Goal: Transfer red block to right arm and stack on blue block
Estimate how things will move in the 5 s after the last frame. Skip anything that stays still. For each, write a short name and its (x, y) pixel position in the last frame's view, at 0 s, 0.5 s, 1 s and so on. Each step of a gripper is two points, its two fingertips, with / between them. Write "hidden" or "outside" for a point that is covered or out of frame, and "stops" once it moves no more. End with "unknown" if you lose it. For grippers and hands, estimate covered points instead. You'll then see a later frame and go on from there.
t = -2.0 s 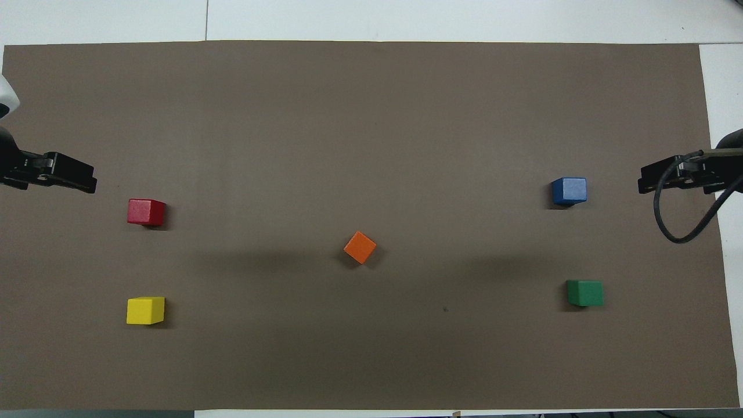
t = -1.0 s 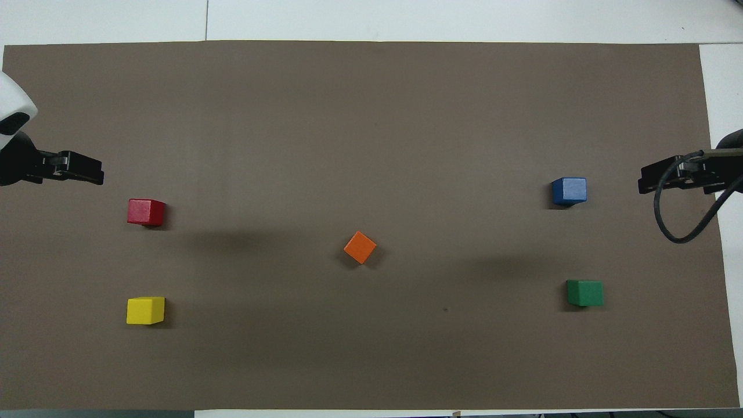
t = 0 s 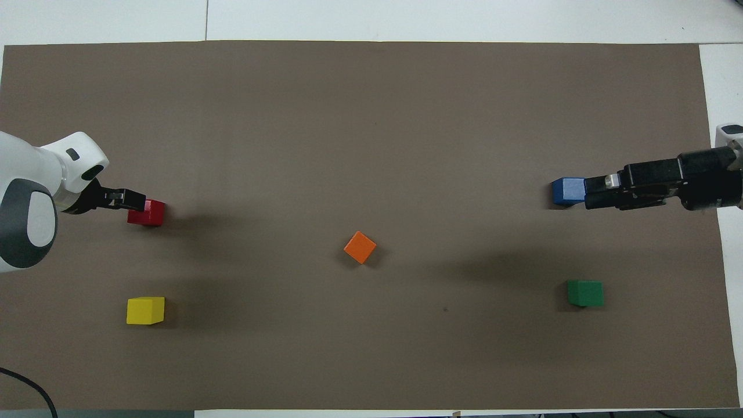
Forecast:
red block: (146, 212) (146, 212) (146, 212) (146, 212) (146, 212) (146, 212) (158, 212) (236, 211) (307, 202) (358, 185) (368, 188)
robot's left gripper: (137, 204)/(93, 202) (148, 210)/(104, 212) (160, 208)/(118, 208) (165, 210)/(128, 210) (164, 214)/(128, 214) (163, 207)/(140, 214) (175, 203)/(154, 222) (254, 198)/(242, 229) (330, 186)/(327, 221) (367, 168)/(374, 201) (384, 175)/(391, 209)
robot's right gripper: (585, 199)/(581, 186) (550, 208)/(573, 198) (509, 198)/(551, 189) (476, 203)/(519, 192) (458, 203)/(499, 191) (446, 207)/(485, 195) (435, 204)/(474, 191) (412, 201)/(450, 189) (391, 203)/(426, 191) (374, 203)/(407, 191) (373, 202)/(405, 190)

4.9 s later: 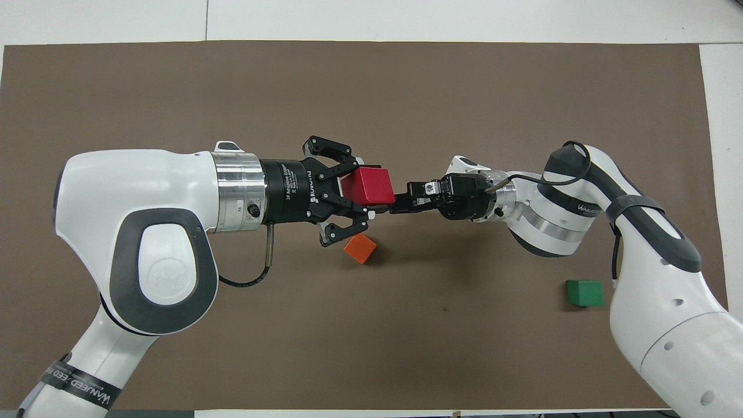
red block: (367, 187) (378, 200) (383, 205) (384, 206) (384, 204) (382, 201) (381, 186) (413, 159) (468, 163) (505, 164) (557, 182)
robot's left gripper: (380, 172)/(388, 206) (389, 183)/(397, 216) (391, 187)/(399, 220) (391, 185)/(400, 218) (391, 184)/(400, 217) (367, 163)/(384, 220) (313, 137)/(328, 195) (254, 159)/(251, 213) (184, 204)/(151, 235) (134, 223)/(83, 227) (99, 203)/(40, 205)
robot's right gripper: (373, 202)/(406, 190) (369, 204)/(400, 192) (368, 202)/(397, 191) (369, 198)/(387, 191) (369, 197)/(387, 190) (369, 194)/(386, 186) (369, 176)/(382, 166) (401, 155)/(401, 139) (470, 165)/(461, 150) (517, 160)/(498, 148) (578, 181)/(551, 176)

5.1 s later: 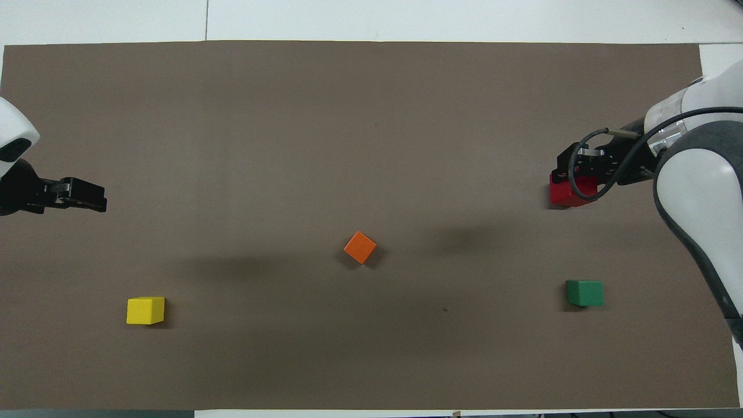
red block: (574, 189) (594, 173) (597, 174) (593, 185) (586, 187) stops
robot's left gripper: (90, 202)/(28, 204) (100, 191)/(39, 191) (109, 193)/(49, 191) stops
robot's right gripper: (590, 184)/(562, 180) (603, 165)/(574, 165) (606, 166)/(579, 167) (603, 179)/(577, 178) (596, 180)/(571, 178) (594, 179)/(570, 177) (594, 179)/(569, 177) (592, 178)/(568, 177) (593, 180)/(566, 178) (601, 181)/(560, 178) (617, 173)/(572, 171)

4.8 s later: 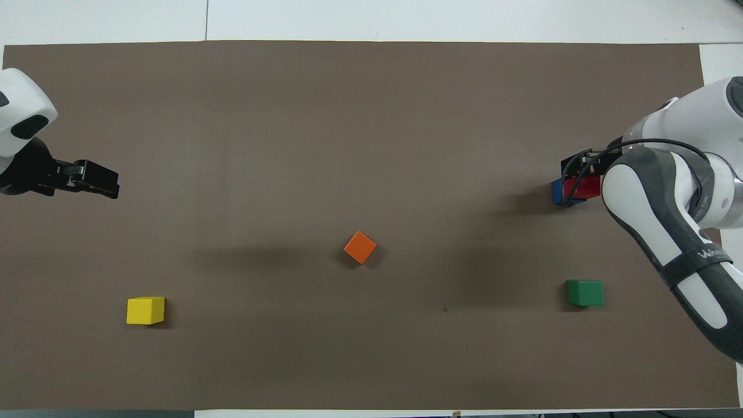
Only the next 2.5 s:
robot's right gripper: (607, 178)/(564, 175) (645, 174)/(595, 172) (694, 179)/(635, 178) (708, 176)/(647, 177) (716, 175)/(654, 176) (717, 175)/(654, 176)

